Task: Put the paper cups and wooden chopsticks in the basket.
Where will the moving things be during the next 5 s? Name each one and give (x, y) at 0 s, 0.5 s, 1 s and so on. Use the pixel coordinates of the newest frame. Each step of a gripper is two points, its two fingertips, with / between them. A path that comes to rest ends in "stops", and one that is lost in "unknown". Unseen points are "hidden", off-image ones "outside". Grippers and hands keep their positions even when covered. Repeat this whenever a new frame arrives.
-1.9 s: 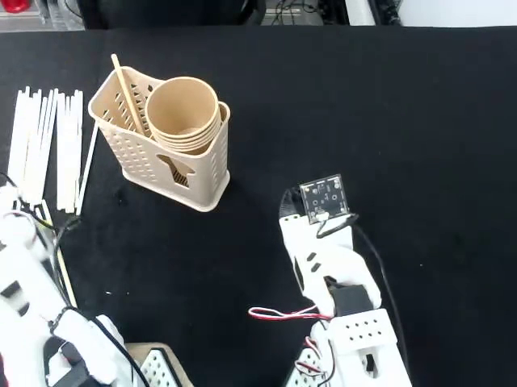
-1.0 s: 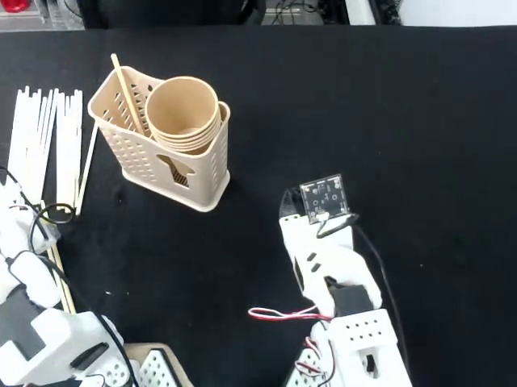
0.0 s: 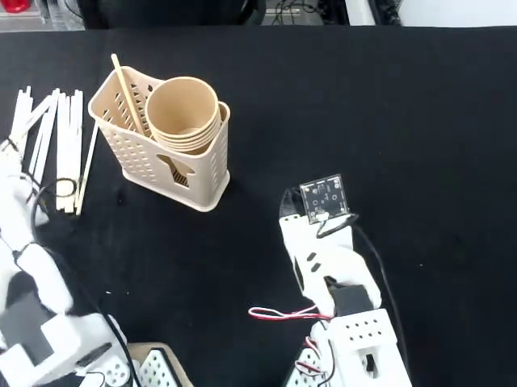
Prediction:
wooden chopstick: (23, 224) (9, 130) (20, 52) (65, 32) (94, 48) (126, 92) (136, 109) stops
wooden chopstick: (18, 226) (5, 132) (17, 55) (61, 34) (90, 50) (140, 93) (159, 109) stops
wooden chopstick: (61, 151) (61, 151) (61, 151) (61, 151) hidden hidden (61, 151) (61, 151) (59, 151) (55, 151) (48, 151)
left gripper: (15, 222)/(23, 219) (4, 120)/(6, 117) (0, 21)/(3, 18) (24, 0)/(34, 0) (55, 0)/(65, 0) (42, 9)/(90, 20) (15, 65)/(53, 69) (21, 131)/(48, 128) (39, 146)/(62, 144) (46, 148)/(59, 146) (43, 150)/(51, 149)

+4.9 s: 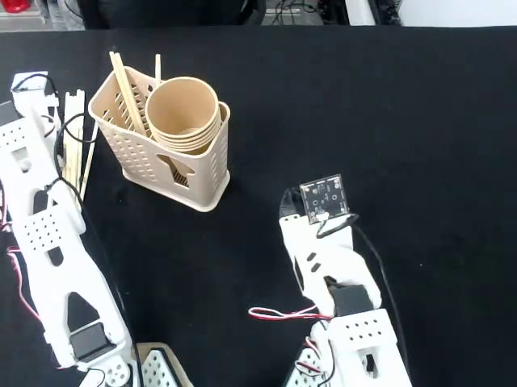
wooden chopstick: (158, 109) (158, 109) (158, 109) (158, 109) (158, 109) (158, 109) (158, 109) (131, 111) stops
wooden chopstick: (52, 151) (32, 153) (21, 133) (4, 115) (27, 60) (88, 45) (109, 53) (136, 105) stops
wooden chopstick: (48, 148) (29, 150) (18, 131) hidden (31, 45) (85, 44) (106, 52) (131, 106) stops
left gripper: (47, 150)/(55, 148) (27, 152)/(36, 150) (16, 129)/(24, 127) (3, 109)/(4, 107) (16, 45)/(23, 43) (74, 29)/(83, 27) (101, 48)/(109, 45) (36, 40)/(89, 24) (0, 97)/(34, 92) (11, 121)/(43, 116) (20, 141)/(48, 135)

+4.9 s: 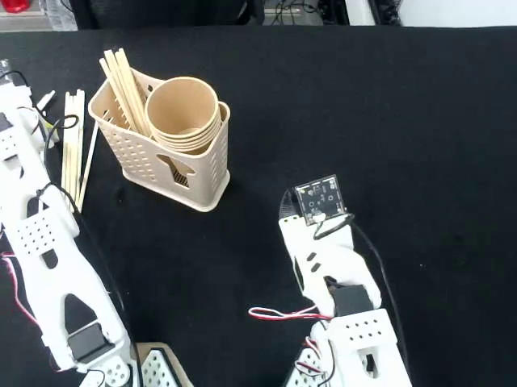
wooden chopstick: (29, 174) (27, 170) (25, 167) (19, 154) (10, 136) (11, 106) (59, 59) (96, 32) (146, 98) (147, 109) (144, 108)
left gripper: (20, 141)/(50, 135) (20, 139)/(41, 135) (20, 136)/(31, 134) (15, 127)/(21, 126) (6, 114)/(9, 112) (3, 90)/(8, 87) (43, 39)/(53, 37) (71, 0)/(81, 0) (71, 16)/(108, 6) (15, 59)/(57, 54) (0, 114)/(19, 107)

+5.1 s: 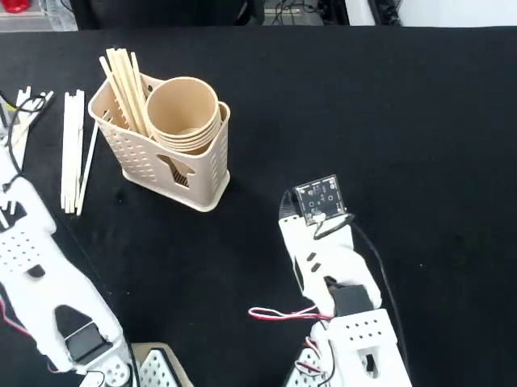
wooden chopstick: (14, 137) (20, 141) (37, 150) (51, 166) (58, 175) (54, 170) (47, 161) (49, 162) (52, 164) (42, 132) (8, 119)
wooden chopstick: (8, 139) (12, 142) (27, 151) (41, 161) (47, 165) (46, 162) (44, 157) (46, 157) (48, 157) (40, 134) (43, 141)
wooden chopstick: (73, 153) (73, 153) (73, 153) (73, 153) (73, 153) (73, 153) (73, 153) (66, 153) (61, 153) (47, 133) (60, 142)
left gripper: (0, 125)/(13, 118) (1, 147)/(20, 141) (7, 150)/(31, 144) (6, 148)/(33, 144) (33, 150)/(64, 152) (52, 150)/(83, 153) (50, 145)/(79, 145) (54, 147)/(73, 150) (58, 148)/(71, 152) (41, 112)/(50, 113) (7, 102)/(9, 100)

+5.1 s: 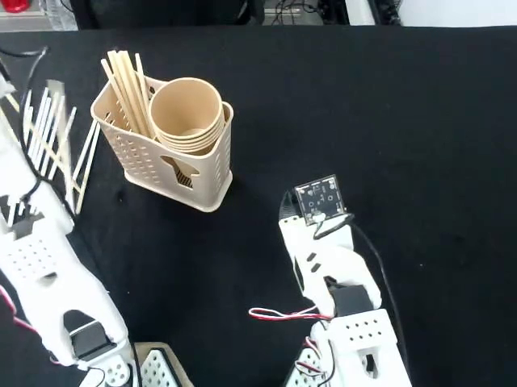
wooden chopstick: (0, 117) hidden hidden (113, 93) (110, 77) (106, 56) (117, 79) (124, 116) stops
wooden chopstick: (44, 144) (49, 134) hidden hidden hidden (52, 132) stops
wooden chopstick: (64, 145) (65, 162) hidden hidden hidden hidden hidden (65, 162) stops
left gripper: (0, 101)/(0, 98) outside outside (107, 87)/(115, 85) (102, 67)/(111, 65) (95, 38)/(103, 35) (89, 69)/(126, 56) (8, 77)/(60, 72) (22, 120)/(58, 117) (31, 135)/(61, 130) (37, 140)/(62, 134)

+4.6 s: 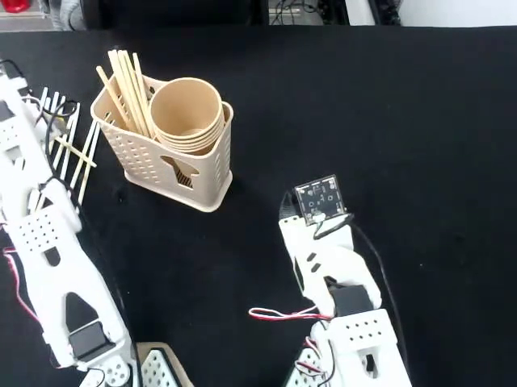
wooden chopstick: (52, 132) (50, 133) (48, 134) (44, 136) (50, 156) (56, 196) (62, 225) (74, 231) (74, 230) (66, 222) (24, 198)
wooden chopstick: (65, 162) (62, 162) (59, 161) (55, 163) (56, 177) (58, 206) (60, 228) (64, 234) (65, 233) (62, 225) (20, 200)
left gripper: (32, 137)/(61, 131) (38, 141)/(63, 135) (44, 145)/(64, 139) (43, 143)/(59, 137) (44, 155)/(63, 149) (43, 187)/(65, 184) (39, 212)/(65, 209) (44, 216)/(74, 209) (59, 215)/(89, 208) (59, 208)/(69, 205) (16, 181)/(24, 179)

